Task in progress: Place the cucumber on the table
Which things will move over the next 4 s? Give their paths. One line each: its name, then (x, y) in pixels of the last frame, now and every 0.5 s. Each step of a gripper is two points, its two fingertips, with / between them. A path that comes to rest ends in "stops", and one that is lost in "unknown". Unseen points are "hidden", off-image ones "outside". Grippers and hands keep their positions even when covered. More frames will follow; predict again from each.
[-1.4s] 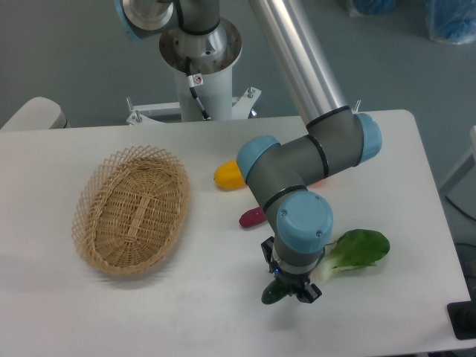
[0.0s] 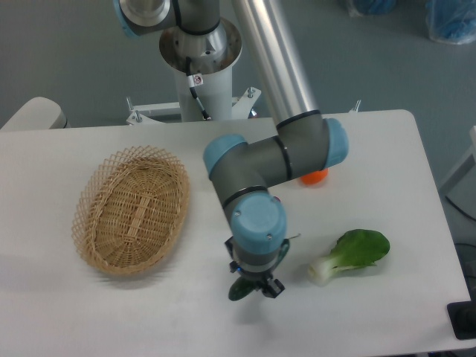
green cucumber: (261, 268) (245, 269) (241, 270) (237, 272) stops
gripper: (253, 280)/(251, 278) (242, 285)/(240, 283) (240, 287)/(236, 285) (242, 286)/(228, 279) (253, 295)/(215, 278) (270, 295)/(233, 274) (298, 293)/(266, 262) (330, 296)/(302, 260) (337, 302)/(312, 264)

